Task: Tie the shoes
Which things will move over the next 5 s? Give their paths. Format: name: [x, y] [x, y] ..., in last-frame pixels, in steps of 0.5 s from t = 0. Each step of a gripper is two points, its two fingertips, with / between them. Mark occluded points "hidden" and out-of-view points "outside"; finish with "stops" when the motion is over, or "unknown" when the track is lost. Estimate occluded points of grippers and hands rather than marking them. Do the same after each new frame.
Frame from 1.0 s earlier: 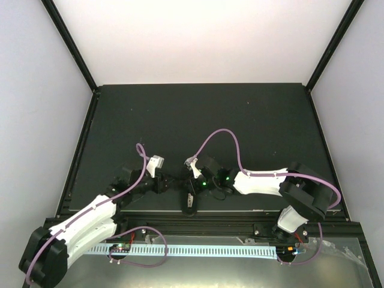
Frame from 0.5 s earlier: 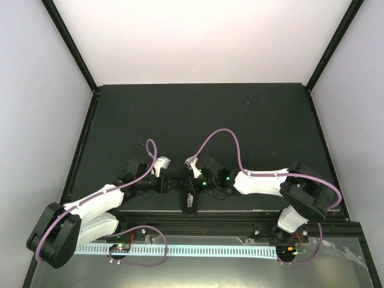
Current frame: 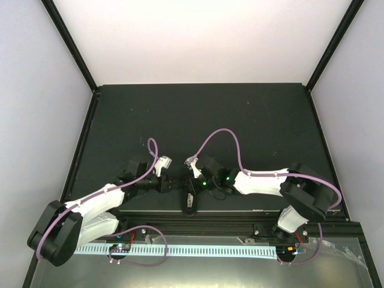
robot's left gripper: [177, 180]/[181, 182] [179, 180]/[182, 182] [181, 182]/[182, 182] [182, 182]/[182, 182] [182, 182]/[182, 182] [181, 182]/[182, 182] [181, 183]/[181, 183] [180, 182]/[180, 182] [176, 179]/[176, 179] [171, 179]/[171, 179] [170, 177]/[170, 177]
robot's right gripper: [183, 184]/[184, 184] [183, 184]/[184, 184] [184, 184]/[184, 184] [185, 180]/[189, 177] [177, 191]/[185, 183] [179, 194]/[186, 185] [179, 194]/[184, 187] [183, 186]/[184, 185] [193, 183]/[193, 182] [199, 179]/[199, 179] [201, 178]/[202, 178]

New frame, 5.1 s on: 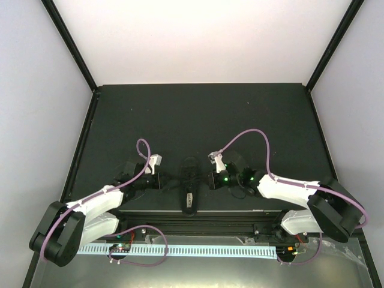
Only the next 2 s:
robot's left gripper: [170, 177]/[170, 177] [164, 174]/[174, 175] [154, 155]/[170, 156] [110, 141]/[128, 133] [105, 141]/[125, 135]
robot's right gripper: [201, 178]/[201, 178] [189, 170]/[196, 168] [206, 150]/[222, 148] [275, 131]/[293, 140] [285, 137]/[304, 146]

